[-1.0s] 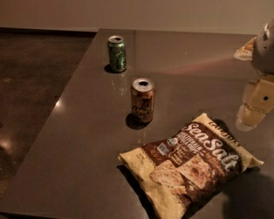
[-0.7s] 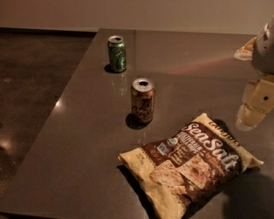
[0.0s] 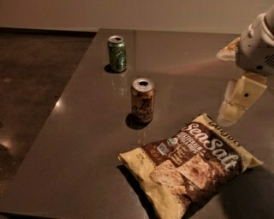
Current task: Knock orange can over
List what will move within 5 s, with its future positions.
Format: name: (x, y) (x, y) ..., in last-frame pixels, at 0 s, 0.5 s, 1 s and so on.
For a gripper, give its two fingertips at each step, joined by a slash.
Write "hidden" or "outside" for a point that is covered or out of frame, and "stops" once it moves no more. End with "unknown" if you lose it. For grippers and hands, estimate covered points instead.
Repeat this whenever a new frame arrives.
orange can: (143, 101) (143, 101) (143, 101) (143, 101) (143, 101) (142, 101) (142, 101) (151, 96) (161, 92) (162, 86) (164, 81)
robot gripper: (223, 124)/(218, 56) (188, 125)/(187, 60) (156, 127)/(161, 62) (139, 123)/(149, 62) (134, 121)/(146, 65) (135, 118)/(145, 71) (133, 109)/(138, 82) (142, 102)/(146, 78) (152, 95)/(154, 74) (154, 91)/(156, 72) (156, 87)/(158, 71)

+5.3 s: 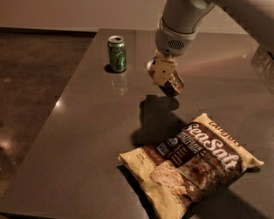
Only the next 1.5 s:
orange can: (166, 77) (156, 82) (151, 86) (150, 89)
robot gripper: (158, 84)/(159, 69) (149, 91)/(151, 75) (145, 97)/(147, 81) (144, 102)/(146, 85)

